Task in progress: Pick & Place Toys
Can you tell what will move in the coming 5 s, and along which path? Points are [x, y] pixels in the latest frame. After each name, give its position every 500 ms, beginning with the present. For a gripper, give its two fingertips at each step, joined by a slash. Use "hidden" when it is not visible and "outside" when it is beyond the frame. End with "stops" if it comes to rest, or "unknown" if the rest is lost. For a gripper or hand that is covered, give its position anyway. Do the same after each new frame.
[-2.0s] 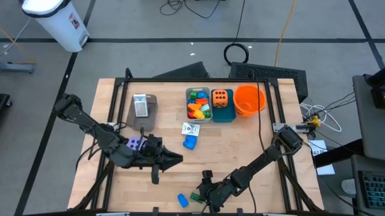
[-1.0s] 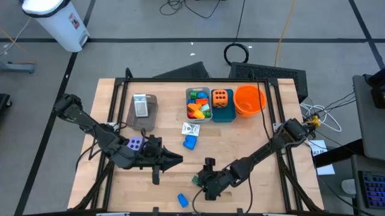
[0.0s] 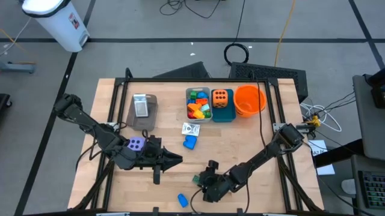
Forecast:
green toy brick: [198, 180] [199, 180] [200, 179] [195, 162] [198, 121] [197, 106] [197, 98] stops
robot's left gripper: [183, 159]/[183, 161] [183, 158]/[183, 160] [183, 157]/[183, 160] [186, 148]/[186, 150] [174, 121]/[174, 124] [160, 108]/[160, 111] [160, 106]/[161, 109] [163, 109]/[164, 114] [173, 129]/[174, 139] [143, 139]/[149, 145] [131, 141]/[140, 142]
robot's right gripper: [197, 185]/[199, 175] [199, 185]/[200, 176] [201, 182]/[202, 176] [195, 166]/[195, 159] [201, 106]/[203, 100] [199, 101]/[202, 97] [198, 103]/[202, 98] [192, 92]/[195, 87] [196, 139]/[197, 130] [201, 149]/[202, 138] [201, 150]/[203, 140]

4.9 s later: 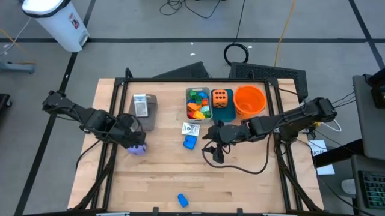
robot's left gripper: [131, 140]/[140, 141] [126, 136]/[135, 138] [121, 136]/[135, 140] [118, 134]/[134, 138] [122, 141]/[138, 143] [126, 143]/[141, 144] [126, 142]/[142, 143] [126, 144]/[142, 146] stops

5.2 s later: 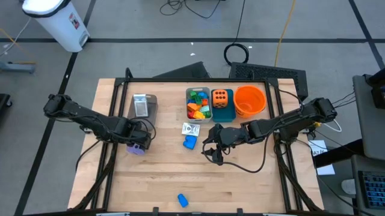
purple foam die: [136, 146] [145, 138] [154, 122] [163, 101] [177, 100] [189, 98] [191, 97] [198, 99] [203, 95] [203, 101] [204, 105]
robot's left gripper: [128, 145]/[141, 148] [134, 140]/[146, 142] [155, 121]/[161, 121] [163, 96]/[160, 101] [175, 97]/[171, 102] [186, 96]/[183, 99] [187, 97]/[185, 97] [194, 99]/[194, 99] [198, 99]/[198, 99] [198, 105]/[198, 105] [200, 106]/[200, 106]
robot's right gripper: [201, 152]/[203, 143] [199, 151]/[200, 142] [193, 135]/[194, 124] [205, 89]/[210, 80] [210, 83]/[215, 75] [210, 92]/[214, 80] [209, 112]/[211, 91] [206, 114]/[208, 94] [208, 107]/[213, 87] [208, 109]/[212, 88] [207, 117]/[209, 96]

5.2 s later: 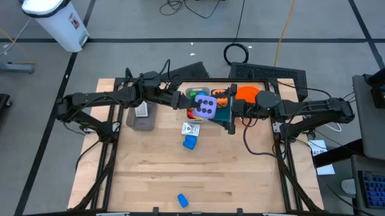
purple foam die: [205, 107] [205, 105] [205, 104] [209, 98] [216, 87] [222, 77] [223, 96] [223, 105] [224, 110] stops
robot's left gripper: [200, 106]/[200, 105] [200, 103]/[200, 103] [201, 103]/[200, 102] [201, 101]/[200, 100] [200, 94]/[197, 94] [198, 85]/[195, 84] [196, 80]/[192, 80] [198, 86]/[193, 88] stops
robot's right gripper: [208, 119]/[209, 98] [207, 117]/[209, 96] [206, 116]/[208, 97] [206, 114]/[208, 95] [210, 104]/[214, 85] [221, 87]/[229, 70] [222, 101]/[225, 86] [221, 113]/[221, 99] [222, 116]/[222, 103] [225, 116]/[225, 103] [226, 115]/[226, 101]

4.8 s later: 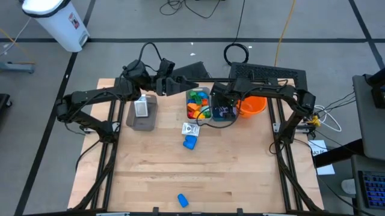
robot's left gripper: [198, 86]/[190, 88] [198, 86]/[190, 88] [199, 86]/[190, 89] [194, 97]/[196, 103] [180, 100]/[186, 107] [188, 112]/[190, 115] [201, 113]/[203, 117] [211, 110]/[213, 115] [218, 110]/[219, 115] [215, 109]/[216, 113] [213, 112]/[214, 116]
robot's right gripper: [226, 115]/[226, 102] [226, 115]/[226, 101] [225, 118]/[225, 104] [225, 117]/[224, 104] [222, 116]/[222, 103] [220, 116]/[220, 102] [218, 119]/[217, 106] [217, 121]/[217, 107] [218, 121]/[217, 108] [215, 122]/[213, 109] [214, 121]/[212, 108]

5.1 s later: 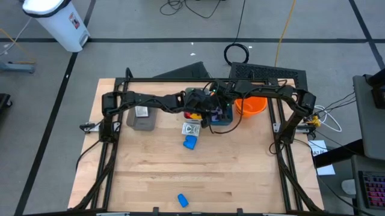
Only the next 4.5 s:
robot's left gripper: [213, 112]/[214, 117] [212, 114]/[213, 118] [211, 114]/[212, 119] [214, 109]/[216, 114] [212, 109]/[213, 114] [215, 106]/[216, 110] [214, 94]/[215, 99] [178, 80]/[179, 85] [167, 111]/[168, 115] [172, 133]/[173, 138]
robot's right gripper: [213, 121]/[211, 108] [213, 120]/[211, 107] [213, 121]/[211, 108] [213, 118]/[212, 106] [211, 109]/[211, 97] [211, 105]/[211, 92] [217, 94]/[219, 79] [215, 90]/[219, 77] [206, 108]/[209, 93] [197, 120]/[202, 104]

